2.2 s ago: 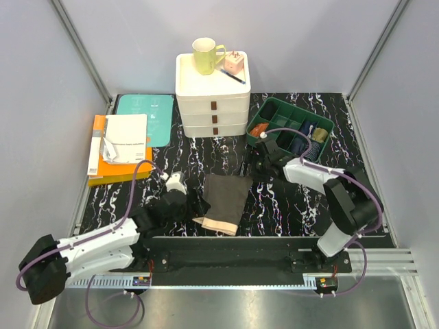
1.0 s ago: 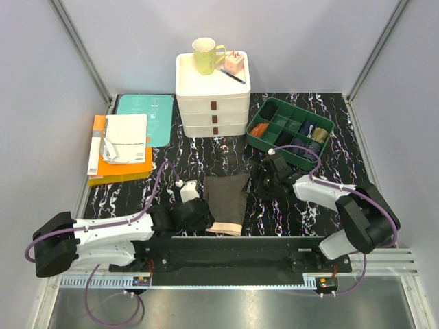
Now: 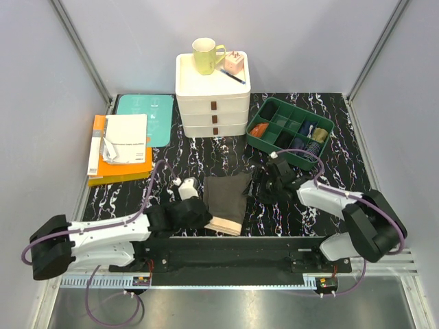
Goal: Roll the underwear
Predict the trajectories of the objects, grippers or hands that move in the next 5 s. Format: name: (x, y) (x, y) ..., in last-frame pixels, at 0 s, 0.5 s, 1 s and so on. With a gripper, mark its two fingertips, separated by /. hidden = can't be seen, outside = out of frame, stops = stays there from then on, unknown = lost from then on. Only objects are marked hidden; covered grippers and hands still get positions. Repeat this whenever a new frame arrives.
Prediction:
grey underwear with peach waistband: (226, 202) (222, 201) (218, 200) (213, 197) (208, 194) (206, 193) (206, 193) (206, 193) (209, 194) (216, 197) (221, 199)
robot's left gripper: (211, 215)/(211, 215) (200, 211)/(200, 211) (199, 209)/(199, 209) (197, 207)/(197, 207) (185, 201)/(185, 201) (180, 200)/(180, 200) (172, 199)/(184, 197) (173, 201)/(182, 199) (180, 201)/(180, 201) (193, 211)/(193, 211) (200, 216)/(200, 216)
robot's right gripper: (243, 194)/(257, 199) (235, 215)/(246, 219) (226, 225)/(236, 227) (217, 220)/(228, 221) (211, 216)/(222, 215) (212, 215)/(223, 214) (212, 215)/(224, 213) (213, 215)/(225, 213) (216, 214)/(230, 212) (230, 214)/(245, 217) (231, 218)/(241, 222)

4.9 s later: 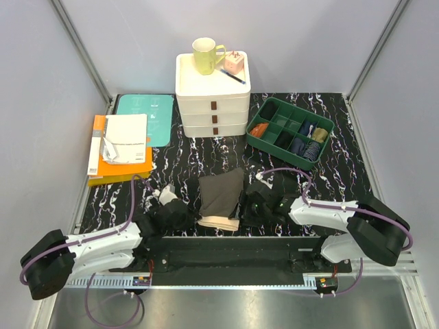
grey underwear with peach waistband: (221, 199) (222, 198) (223, 198) (223, 198) (224, 197) (224, 196) (224, 195) (223, 194) (222, 193) (224, 192) (226, 190)
robot's left gripper: (200, 216)/(200, 216) (201, 216)/(201, 216) (187, 205)/(198, 197) (196, 184)/(204, 179) (204, 182)/(205, 182) (203, 176)/(203, 176) (199, 176)/(208, 173) (192, 202)/(207, 198) (196, 212)/(206, 209) (202, 213)/(203, 213) (210, 203)/(210, 203)
robot's right gripper: (230, 218)/(242, 222) (235, 223)/(238, 225) (238, 224)/(238, 224) (238, 223)/(238, 223) (239, 222)/(239, 222) (242, 221)/(242, 221) (241, 219)/(241, 219) (240, 218)/(240, 218) (239, 218)/(239, 218) (239, 218)/(239, 218) (241, 214)/(241, 214)

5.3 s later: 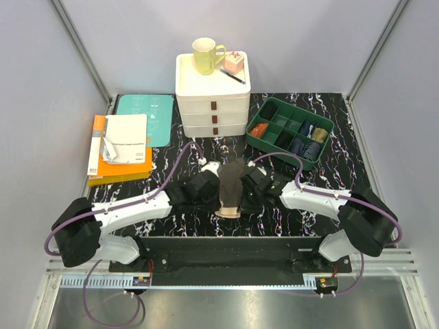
robot's left gripper: (220, 205)/(220, 205) (233, 208)/(233, 208) (237, 211)/(237, 211) (240, 211)/(240, 211) (240, 213)/(240, 213) (240, 214)/(240, 214) (227, 211)/(244, 213) (202, 209)/(216, 207) (209, 205)/(219, 202) (214, 209)/(222, 206) (215, 208)/(222, 205)
robot's right gripper: (239, 211)/(239, 211) (239, 212)/(239, 212) (240, 214)/(240, 214) (243, 212)/(250, 217) (242, 207)/(249, 213) (239, 208)/(243, 212) (240, 210)/(240, 210) stops

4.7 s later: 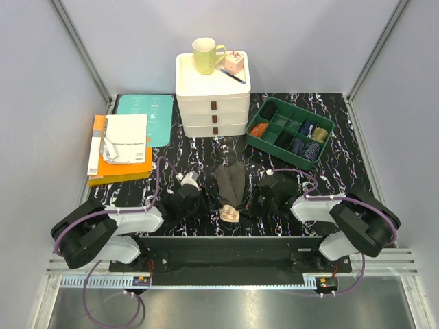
robot's left gripper: (214, 209)/(222, 206) (216, 207)/(224, 203) (220, 209)/(225, 207) (223, 209)/(223, 209) (224, 211)/(224, 211) (224, 211)/(224, 211) (224, 211)/(224, 211) (223, 210)/(223, 210) (224, 211)/(224, 211) (225, 212)/(225, 212) (228, 212)/(228, 212)
robot's right gripper: (238, 210)/(238, 210) (237, 210)/(237, 210) (237, 210)/(237, 210) (238, 210)/(238, 210) (230, 187)/(243, 190) (219, 177)/(233, 175) (222, 178)/(222, 178) (236, 168)/(236, 168) (249, 178)/(249, 178) (239, 170)/(252, 171) (242, 205)/(251, 207)

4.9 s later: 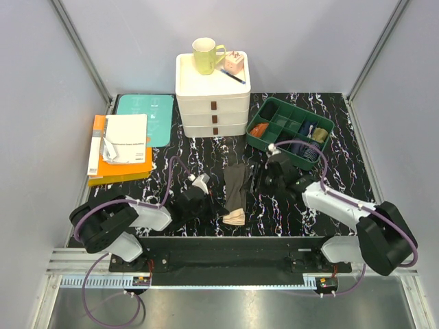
grey underwear with peach waistband: (236, 193) (236, 193) (236, 194) (236, 194) (238, 196) (235, 197) (232, 199) (232, 199) (233, 199) (230, 204) (228, 209)
robot's left gripper: (228, 212)/(228, 212) (228, 212)/(228, 212) (228, 213)/(228, 213) (229, 213)/(229, 213) (229, 214)/(229, 214) (228, 215)/(228, 215) (219, 217)/(225, 214) (220, 217)/(225, 215) (226, 215)/(226, 215) (218, 222)/(218, 222) (215, 224)/(215, 224)
robot's right gripper: (244, 188)/(253, 189) (237, 213)/(245, 216) (239, 216)/(245, 218) (239, 216)/(243, 217) (240, 219)/(240, 219) (241, 224)/(241, 224) (235, 224)/(235, 224) (235, 224)/(235, 224) (232, 217)/(242, 220) (223, 222)/(235, 213) (211, 235)/(221, 221)

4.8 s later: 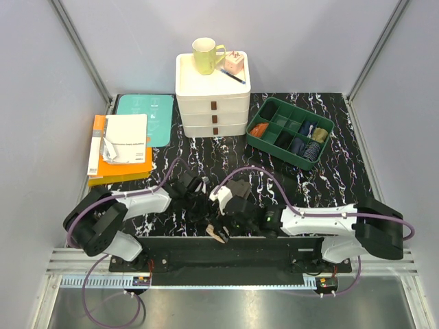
grey underwear with peach waistband: (228, 208) (228, 210) (227, 211) (227, 211) (229, 207) (231, 203) (231, 202) (232, 202) (231, 199) stops
robot's left gripper: (215, 224)/(215, 224) (215, 224)/(215, 224) (213, 224)/(213, 224) (212, 224)/(212, 224) (196, 212)/(209, 207) (190, 201)/(202, 199) (206, 205)/(213, 207) (211, 209)/(216, 210) (216, 207)/(216, 207) stops
robot's right gripper: (215, 232)/(226, 219) (207, 241)/(217, 226) (209, 242)/(218, 227) (214, 232)/(214, 231) (214, 230)/(215, 229) (213, 225)/(213, 225) (217, 221)/(217, 221) (219, 220)/(219, 220) (216, 212)/(224, 211) (232, 212)/(245, 214) (228, 210)/(239, 213)

